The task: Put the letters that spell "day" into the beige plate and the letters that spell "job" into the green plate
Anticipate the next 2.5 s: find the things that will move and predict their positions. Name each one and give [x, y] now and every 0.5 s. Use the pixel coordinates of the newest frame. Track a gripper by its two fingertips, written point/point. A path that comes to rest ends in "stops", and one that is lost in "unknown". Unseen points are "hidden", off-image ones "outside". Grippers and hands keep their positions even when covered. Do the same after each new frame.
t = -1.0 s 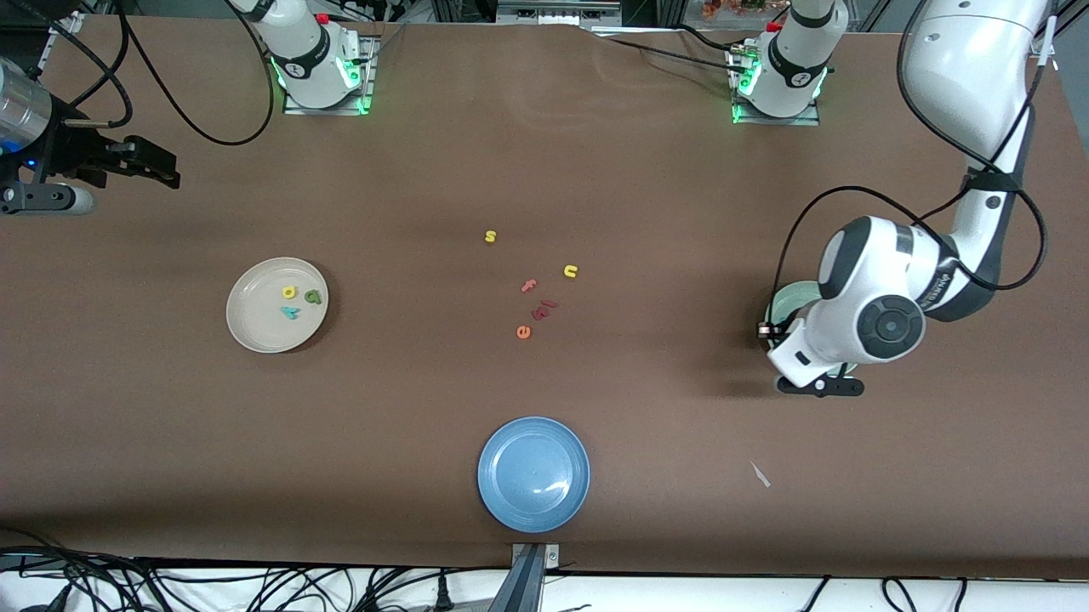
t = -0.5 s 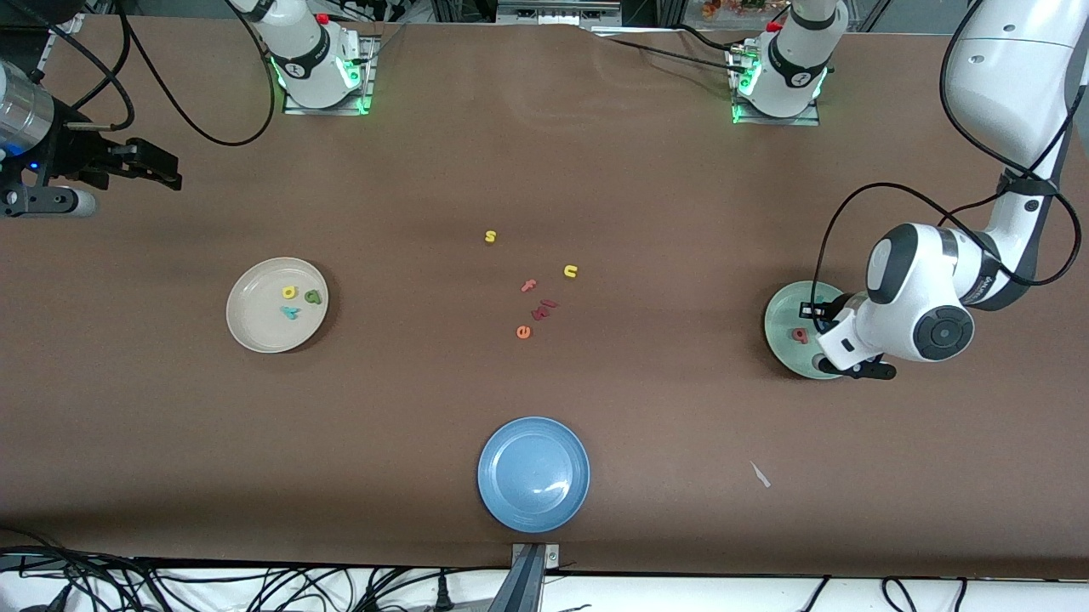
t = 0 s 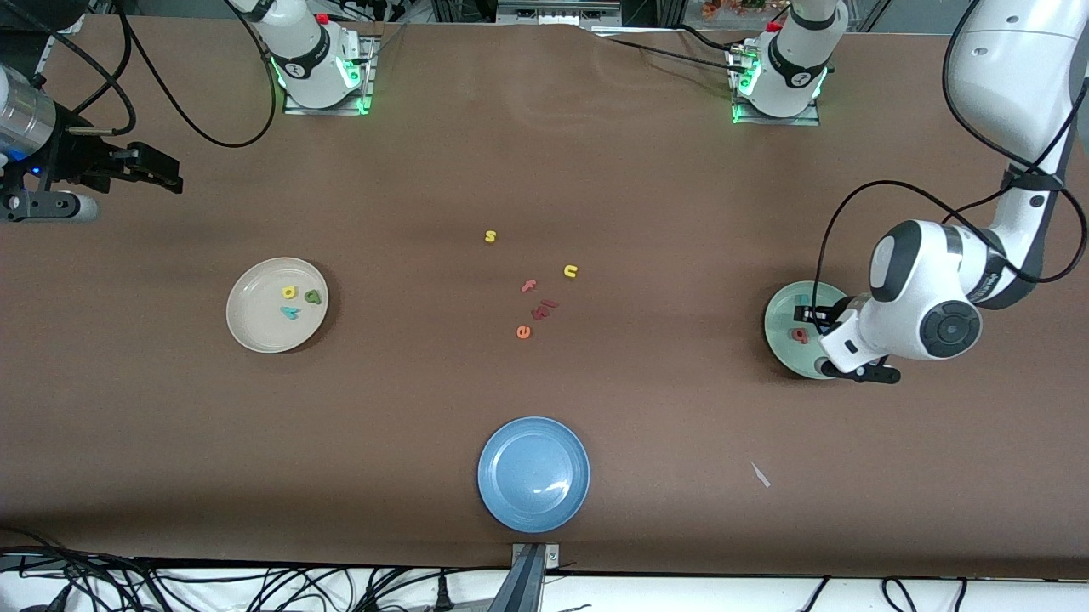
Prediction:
robot's left gripper: [806, 306]/[837, 309] [843, 330]/[902, 335] [888, 317]/[961, 323] [922, 302]/[998, 310] stops

